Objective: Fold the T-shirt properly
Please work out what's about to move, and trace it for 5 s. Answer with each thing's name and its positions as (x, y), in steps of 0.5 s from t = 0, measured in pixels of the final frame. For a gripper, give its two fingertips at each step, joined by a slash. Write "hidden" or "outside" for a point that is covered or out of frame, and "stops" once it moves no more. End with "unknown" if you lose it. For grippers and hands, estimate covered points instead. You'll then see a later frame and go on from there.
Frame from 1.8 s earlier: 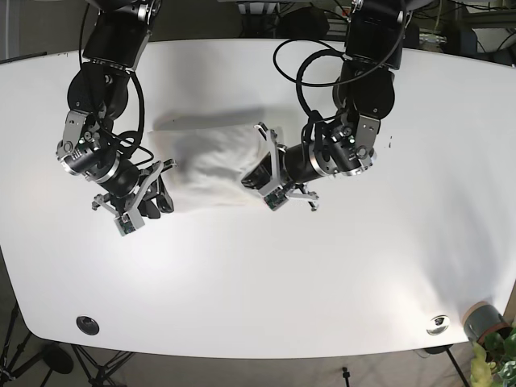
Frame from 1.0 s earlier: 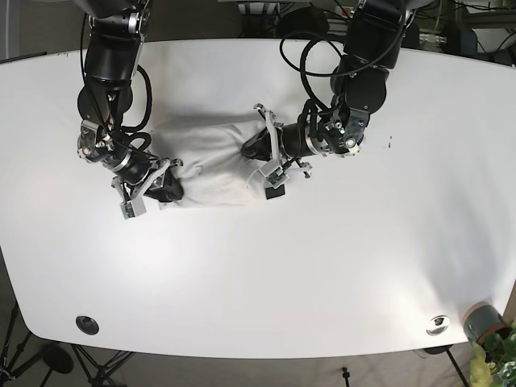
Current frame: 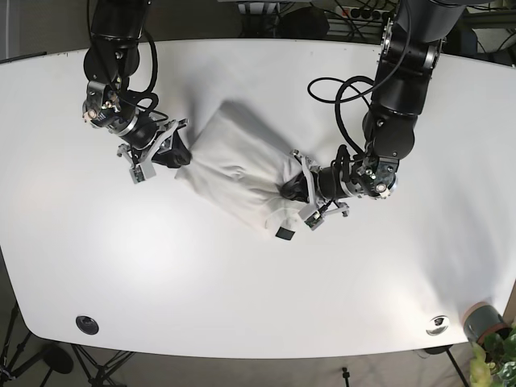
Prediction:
folded white T-shirt: (241, 171) (262, 172) (264, 172) (268, 173) (273, 175) (276, 176) (276, 175) (276, 175) (276, 175) (277, 173) (289, 185)
robot's left gripper: (289, 196)/(289, 196) (302, 222)/(302, 221) (327, 187)/(327, 187) (313, 195)/(313, 195) (310, 217)/(310, 217) (313, 223)/(313, 223) (349, 264)/(324, 253) (306, 259)/(278, 250) (283, 218)/(255, 206) (289, 196)/(263, 185) (299, 194)/(274, 183)
robot's right gripper: (185, 162)/(178, 164) (203, 174)/(195, 178) (196, 183)/(189, 186) (199, 166)/(193, 170) (215, 147)/(208, 151) (253, 132)/(246, 136) (242, 137)/(235, 142) (205, 162)/(198, 165) (181, 171)/(174, 173) stops

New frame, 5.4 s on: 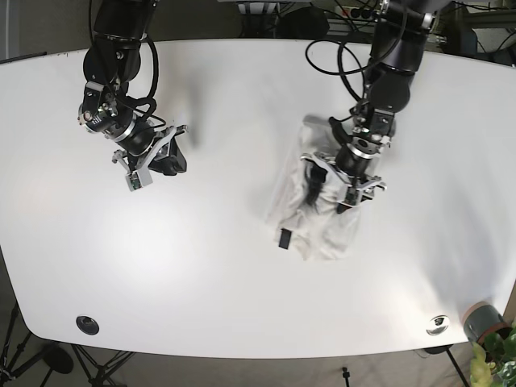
folded white T-shirt: (324, 189) (389, 184) (457, 164) (493, 150) (506, 146) (511, 145) stops
robot's left gripper: (345, 197)/(321, 188) (411, 191)/(388, 185) (473, 168)/(452, 164) outside/(501, 147) outside outside/(510, 186) (457, 203)/(441, 197) (388, 196)/(370, 191) (361, 165)/(342, 162) (353, 123)/(334, 120) (362, 101)/(341, 98)
robot's right gripper: (182, 170)/(175, 173) (183, 170)/(175, 173) (185, 174)/(178, 176) (184, 172)/(177, 174) (183, 170)/(176, 173) (180, 173)/(172, 176) (163, 195)/(155, 199) (155, 183)/(146, 187) (152, 155)/(143, 158) (145, 128)/(137, 130) (146, 99)/(138, 102)

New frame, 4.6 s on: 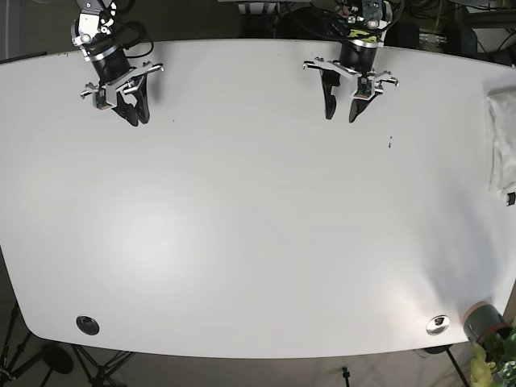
robot's left gripper: (353, 118)/(333, 115) (361, 92)/(341, 89) (356, 61)/(336, 58) (357, 9)/(337, 6) outside outside outside outside (354, 3)/(341, 4) (354, 19)/(340, 17) (357, 20)/(343, 18)
robot's right gripper: (145, 121)/(137, 123) (145, 92)/(136, 95) (144, 56)/(135, 59) (144, 9)/(136, 11) outside outside outside outside (184, 7)/(178, 7) (182, 9)/(176, 10) (181, 3)/(175, 4)

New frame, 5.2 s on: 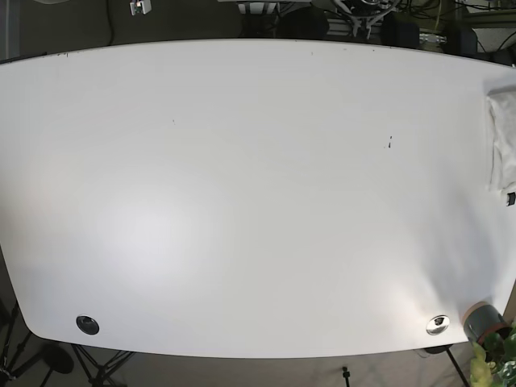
green polo shirt: hidden (156, 247) (181, 237) stops
robot's left gripper: (361, 6)/(347, 2) (369, 7)/(354, 3) (367, 26)/(351, 21) (366, 11)/(350, 5) outside (379, 36)/(368, 33) (399, 78)/(367, 73) (399, 118)/(368, 114) (400, 151)/(368, 147) (401, 161)/(369, 158) (400, 159)/(369, 156)
robot's right gripper: outside outside outside outside outside (128, 11)/(120, 13) (127, 57)/(119, 59) (131, 103)/(117, 108) (135, 153)/(114, 162) (164, 199)/(137, 216) (221, 179)/(196, 209)

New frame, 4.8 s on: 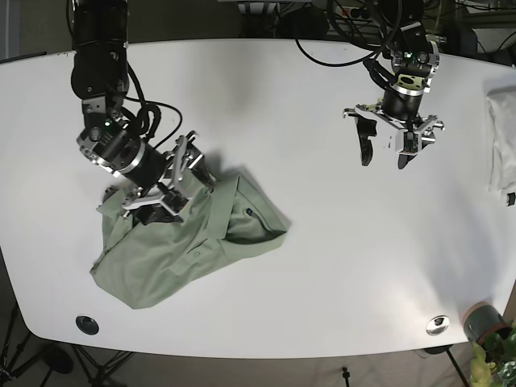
green polo shirt: (182, 236) (182, 236) (182, 236) (182, 236) (180, 238) (182, 237) (182, 237) (190, 257) (216, 301) (236, 306) (236, 306)
robot's left gripper: (400, 159)/(368, 156) (400, 160)/(368, 157) (397, 156)/(366, 153) (396, 156)/(366, 153) (396, 156)/(365, 153) (397, 159)/(366, 157) (394, 162)/(363, 158) (364, 168)/(333, 159) (335, 168)/(304, 156) (327, 174)/(296, 161) (325, 176)/(295, 164)
robot's right gripper: (208, 190)/(179, 219) (243, 178)/(222, 209) (243, 167)/(225, 197) (240, 177)/(221, 205) (233, 184)/(218, 207) (237, 193)/(234, 197) (246, 239)/(244, 243) (228, 345)/(225, 349) outside outside outside

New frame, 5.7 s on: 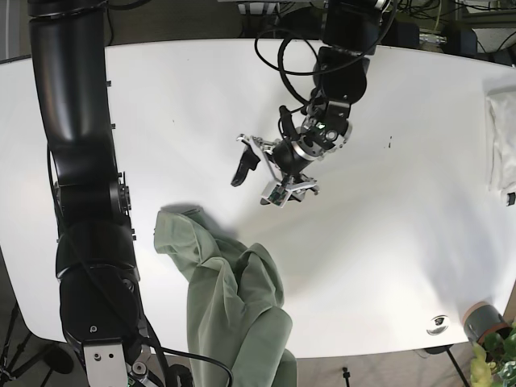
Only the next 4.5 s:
green polo shirt: (230, 308) (226, 309) (225, 309) (235, 310) (254, 310) (275, 308) (283, 309) stops
robot's left gripper: (261, 207)/(236, 190) (236, 226)/(214, 210) (228, 224)/(207, 206) (232, 236)/(208, 220) (329, 220)/(303, 210) (348, 200)/(322, 191) (327, 233)/(301, 227) (314, 240)/(289, 237) (303, 255)/(278, 252) (297, 254)/(288, 253)

